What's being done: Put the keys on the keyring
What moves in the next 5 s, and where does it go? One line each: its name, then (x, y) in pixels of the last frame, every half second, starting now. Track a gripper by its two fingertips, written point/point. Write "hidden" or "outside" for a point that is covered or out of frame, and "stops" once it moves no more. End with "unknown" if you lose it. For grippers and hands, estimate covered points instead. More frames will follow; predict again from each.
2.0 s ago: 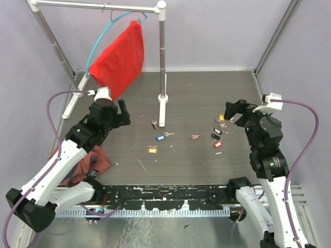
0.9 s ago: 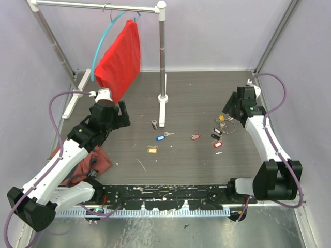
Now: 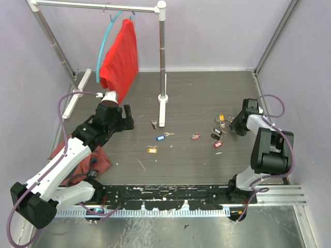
large keyring with black-tagged keys: (223, 129) (222, 129) (224, 128) (224, 128) (224, 128) (223, 128) (221, 127) (218, 122) (216, 108) (209, 103) (198, 109)
key with yellow tag: (222, 120) (221, 119) (223, 119) (223, 120) (223, 121) (223, 121) (223, 120) (221, 118) (216, 113) stops
robot's left gripper: (115, 123)/(132, 120) (115, 123)/(133, 121) (116, 122)/(133, 121) (117, 122)/(135, 121) (117, 122)/(135, 120) (117, 122)/(135, 120) (117, 122)/(135, 121) (117, 122)/(135, 120) (129, 114)/(146, 115) (151, 103)/(164, 110) (164, 90)/(172, 103)
robot's right gripper: (233, 130)/(238, 133) (233, 129)/(235, 130) (240, 116)/(240, 116) (217, 117)/(226, 120) (217, 118)/(224, 119) (216, 118)/(220, 118) (218, 118)/(218, 118) (220, 109)/(220, 109) (224, 95)/(224, 95) (216, 83)/(216, 83) (207, 84)/(207, 84)

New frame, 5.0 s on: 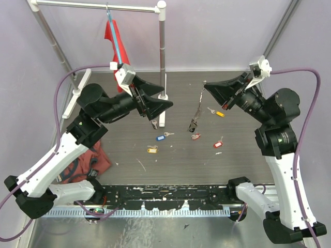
large keyring with black-tagged keys: (198, 109) (204, 99) (208, 97) (208, 100) (207, 99) (207, 98) (208, 99) (208, 98) (205, 99) (197, 100) (179, 107)
robot's left gripper: (165, 89)/(173, 102) (188, 85)/(200, 103) (206, 88)/(223, 108) (203, 79)/(218, 91) (204, 76)/(216, 85) (205, 77)/(216, 85) (203, 75)/(216, 85) (208, 78)/(215, 84) (214, 83)/(214, 83) (209, 87)/(209, 87) (178, 95)/(178, 95)
robot's right gripper: (206, 84)/(207, 84) (212, 76)/(212, 76) (216, 77)/(216, 77) (217, 78)/(217, 78) (218, 79)/(218, 79) (217, 80)/(218, 80) (217, 81)/(217, 81) (217, 81)/(217, 81) (217, 81)/(217, 81) (218, 84)/(227, 80) (220, 95)/(233, 85)

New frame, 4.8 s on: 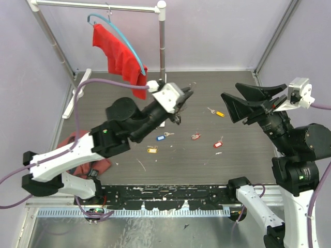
large keyring with black-tagged keys: (183, 103) (174, 111) (166, 119) (168, 124) (169, 125) (169, 124) (169, 123) (169, 124) (168, 127) (174, 130) (174, 130)
robot's left gripper: (192, 90)/(192, 90) (175, 104)/(175, 104) (170, 112)/(170, 112) (173, 115)/(173, 115) (175, 117)/(175, 117) (176, 118)/(176, 118) (176, 117)/(176, 117) (169, 113)/(169, 113) (173, 123)/(173, 123) (182, 127)/(182, 127) (181, 126)/(181, 126)
robot's right gripper: (223, 91)/(236, 82) (215, 99)/(227, 88) (204, 110)/(211, 98) (191, 108)/(195, 101) (179, 115)/(182, 109) (179, 114)/(179, 114) (181, 116)/(185, 108) (188, 121)/(196, 108) (181, 132)/(185, 112) (177, 132)/(178, 119) (178, 130)/(178, 127)

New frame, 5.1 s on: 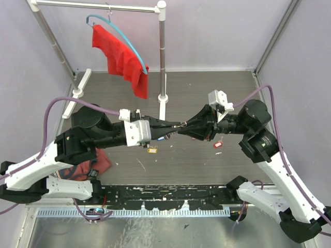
large keyring with black-tagged keys: (174, 130) (179, 129) (184, 128) (187, 120) (189, 120) (190, 123) (191, 124) (192, 125) (191, 126) stops
robot's left gripper: (181, 126)/(181, 126) (176, 120)/(178, 130) (171, 112)/(176, 132) (178, 102)/(188, 129) (193, 101)/(200, 121) (198, 105)/(201, 115) (192, 105)/(196, 116) (193, 105)/(196, 113) (195, 110)/(195, 111) (197, 115)/(197, 115) (195, 113)/(195, 113)
robot's right gripper: (179, 130)/(179, 127) (182, 125)/(182, 122) (190, 111)/(190, 111) (196, 101)/(196, 101) (198, 105)/(198, 105) (197, 109)/(197, 109) (198, 109)/(198, 109) (198, 111)/(198, 111) (197, 111)/(197, 111) (201, 113)/(209, 104) (210, 111)/(218, 104)

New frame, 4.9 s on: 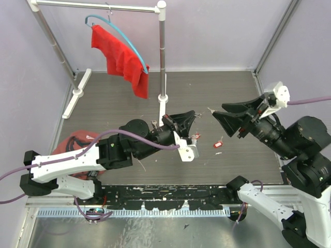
robot's right gripper: (213, 111)/(221, 104) (198, 113)/(205, 106) (200, 112)/(206, 107) (201, 112)/(204, 109) (198, 113)/(201, 111) (199, 113)/(199, 113) (199, 113)/(199, 113) (198, 112)/(198, 112) (201, 114)/(206, 109) (209, 112)/(216, 106) (197, 111)/(200, 108)

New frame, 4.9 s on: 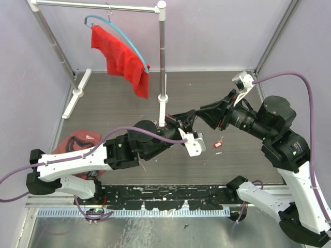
large keyring with black-tagged keys: (191, 125) (192, 125) (192, 126) (192, 126) (192, 127) (193, 128) (192, 127) (190, 126) (183, 120) (163, 107) (145, 108)
robot's left gripper: (195, 112)/(195, 112) (196, 111)/(196, 111) (196, 111)/(196, 111) (197, 112)/(197, 112) (197, 112)/(197, 113) (197, 113)/(197, 113) (197, 115)/(197, 115) (193, 112)/(193, 112) (190, 108)/(190, 108) (164, 92)/(164, 92) (144, 94)/(144, 94)
robot's right gripper: (197, 111)/(201, 108) (197, 112)/(200, 109) (199, 110)/(199, 110) (200, 112)/(201, 111) (201, 112)/(201, 112) (201, 112)/(202, 112) (200, 114)/(200, 113) (205, 112)/(211, 107) (216, 106)/(226, 103) (200, 121)/(208, 121) (198, 132)/(205, 132)

